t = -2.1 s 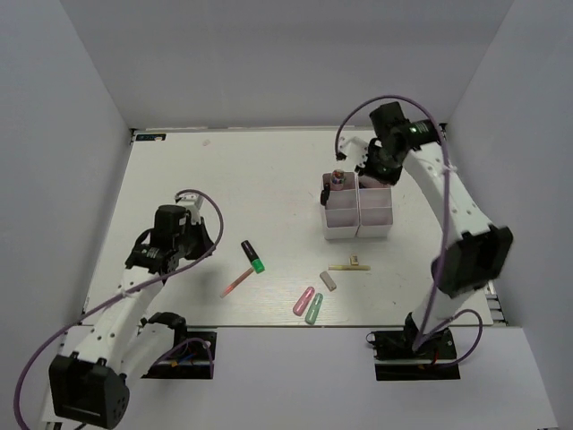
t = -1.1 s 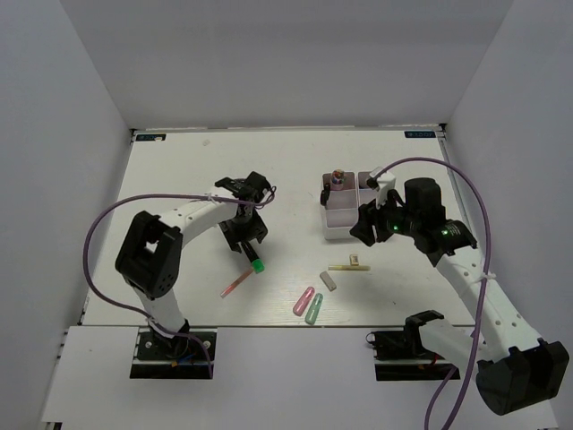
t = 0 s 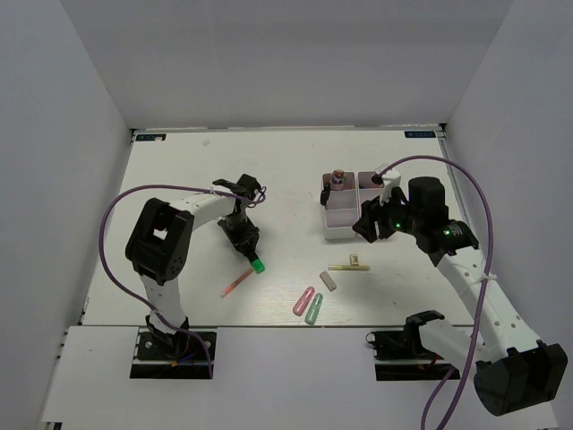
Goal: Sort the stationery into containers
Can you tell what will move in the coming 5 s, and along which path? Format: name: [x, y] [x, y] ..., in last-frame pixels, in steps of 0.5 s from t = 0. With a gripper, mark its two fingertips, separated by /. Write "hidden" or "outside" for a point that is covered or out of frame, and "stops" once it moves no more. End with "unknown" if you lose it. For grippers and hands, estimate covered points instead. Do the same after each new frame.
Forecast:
black highlighter with green cap: [252, 256] [274, 228] [330, 185] [367, 167] [375, 160] [374, 164] [370, 170] [367, 174] hidden hidden hidden
robot's left gripper: [246, 254]/[253, 250] [269, 212]/[277, 210] [331, 164]/[339, 165] [369, 159]/[375, 161] [378, 148]/[383, 150] [375, 157]/[381, 160] [373, 157]/[379, 161] [371, 161]/[376, 164] [368, 166]/[375, 170] [365, 164]/[379, 172] [365, 146]/[383, 157]
robot's right gripper: [353, 226]/[368, 216] [373, 214]/[373, 214] [410, 202]/[410, 202] [429, 198]/[429, 198] [429, 200]/[429, 200] [429, 200]/[429, 200] [429, 200]/[429, 200] [428, 200]/[428, 200] [428, 200]/[428, 200] [427, 202]/[427, 202] [408, 202]/[430, 201]

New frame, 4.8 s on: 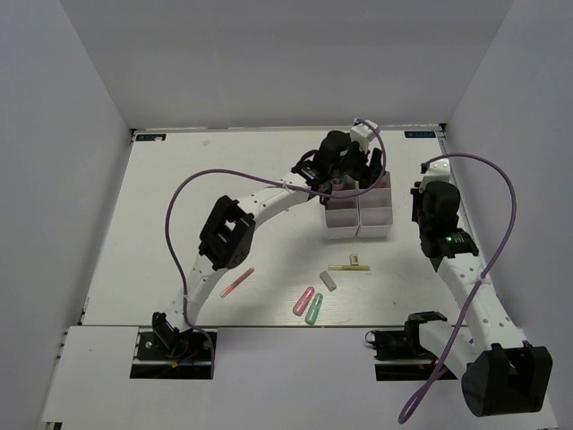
yellow pen: [349, 268] [349, 268] [349, 268] [349, 268] [349, 268] [349, 268] [349, 268] [349, 269] [351, 269] [360, 254] hidden
robot's left gripper: [369, 161]/[385, 172] [338, 138]/[338, 138] [211, 246]/[238, 251] [202, 251]/[228, 252] stops
robot's right gripper: [422, 202]/[429, 202] [380, 222]/[381, 221] [356, 273]/[356, 271] [366, 282]/[365, 278] [368, 276]/[366, 266] [369, 274]/[367, 265] [367, 272]/[366, 263] [362, 271]/[361, 267] [363, 268]/[363, 268] [373, 255]/[373, 255] [382, 216]/[382, 216]

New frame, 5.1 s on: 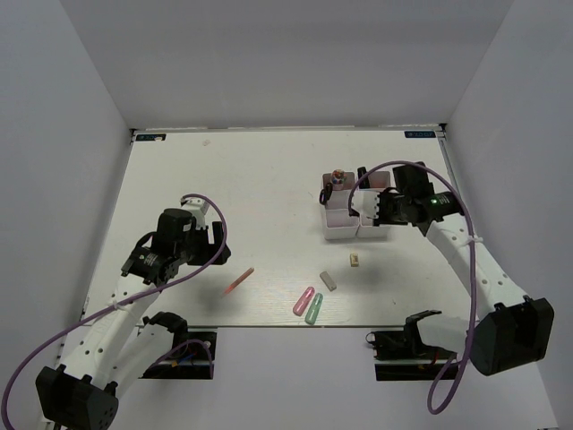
orange pen: [237, 282] [237, 282] [237, 282] [237, 282] [237, 282] [237, 282] [237, 282] [237, 282] [285, 238] [355, 175] [383, 182]
robot's left gripper: [204, 251]/[229, 252] [204, 252]/[229, 252] [204, 252]/[229, 252] [204, 252]/[229, 253] [233, 262]/[235, 262] [238, 275]/[250, 281] [236, 272]/[248, 279] [241, 278]/[241, 278] [282, 221]/[282, 221] [356, 174]/[356, 174] [389, 178]/[389, 178]
robot's right gripper: [386, 210]/[386, 210] [402, 193]/[402, 193] [399, 193]/[399, 193] [394, 199]/[389, 185] [386, 183]/[386, 180] [354, 249]/[354, 249] [353, 243]/[353, 243] [357, 240]/[357, 240] [390, 221]/[390, 221] [405, 213]/[405, 213] [406, 212]/[406, 212]

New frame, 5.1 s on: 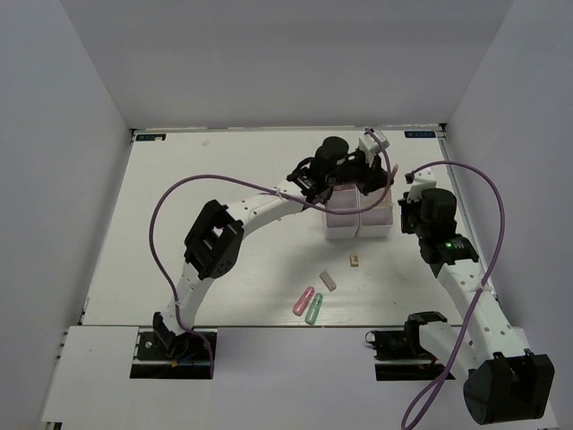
orange pen: [389, 183] [380, 187] [378, 194] [378, 199] [378, 200] [378, 200] [378, 200] [378, 200] hidden hidden [378, 200]
small tan eraser: [355, 260] [355, 260] [355, 260] [355, 260] [355, 260] [355, 260] [355, 260] [355, 260] [354, 260] [357, 253] [365, 236]
robot's left gripper: [392, 181]/[392, 181] [385, 184]/[385, 184] [376, 181]/[382, 190] [384, 182]/[390, 192] [336, 182]/[354, 200] [230, 244]/[256, 258] [222, 246]/[247, 256] stops
robot's right gripper: [407, 211]/[407, 211] [410, 211]/[410, 211] [411, 211]/[411, 211] [412, 210]/[412, 210] [373, 231]/[389, 217] [360, 280]/[358, 262] [362, 269]/[360, 251] [358, 269]/[356, 249] [356, 264]/[354, 250] [359, 264]/[358, 261] [369, 235]/[370, 229]

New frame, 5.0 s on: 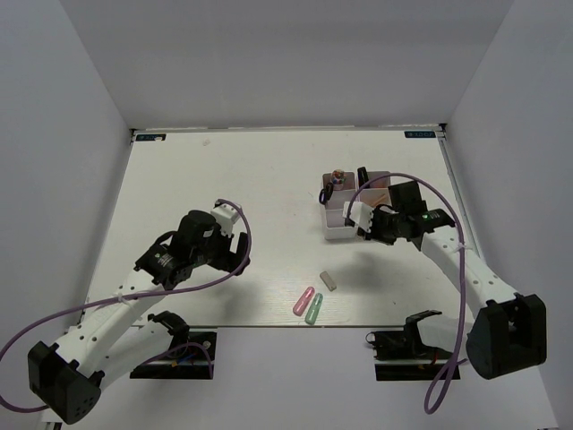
robot's left gripper: [224, 249]/[249, 260] [225, 249]/[249, 261] [225, 250]/[249, 261] [235, 255]/[242, 258] stops
robot's right gripper: [369, 235]/[370, 229] [377, 214]/[379, 209] [376, 217]/[380, 205] [355, 229]/[356, 223] [332, 283]/[334, 272] [327, 283]/[333, 271] [323, 282]/[326, 273] [333, 260]/[333, 259] [367, 217]/[367, 216] [369, 216]/[369, 215] [372, 217]/[372, 216]

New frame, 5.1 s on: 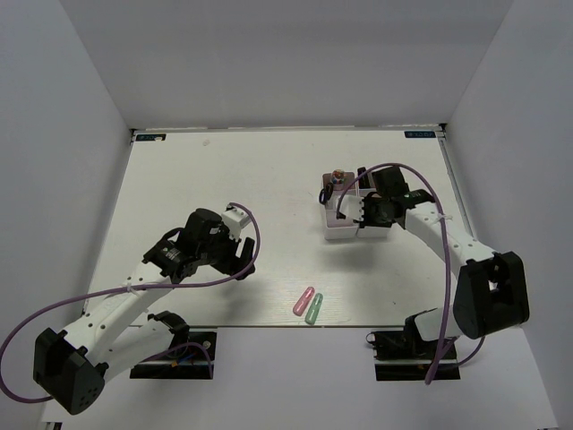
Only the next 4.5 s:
pink translucent cutter: [304, 301] [304, 301] [304, 301] [304, 301] [304, 301] [304, 301] [302, 299] [320, 263] [333, 235] [339, 224]
robot's left gripper: [235, 257]/[254, 269] [240, 260]/[251, 267] [275, 275]/[291, 291] [285, 285]/[298, 301] [293, 287]/[306, 302] [296, 293]/[309, 306] [298, 298]/[304, 304] [306, 280]/[312, 285] [339, 223]/[344, 228] [336, 225]/[340, 231]
robot's right gripper: [373, 218]/[373, 216] [374, 216]/[374, 216] [354, 220]/[354, 220] [368, 220]/[371, 219] [374, 218]/[377, 217] [375, 218]/[379, 216] [376, 217]/[380, 216] [385, 213]/[385, 213] [390, 210]/[391, 210] [389, 213]/[391, 213]

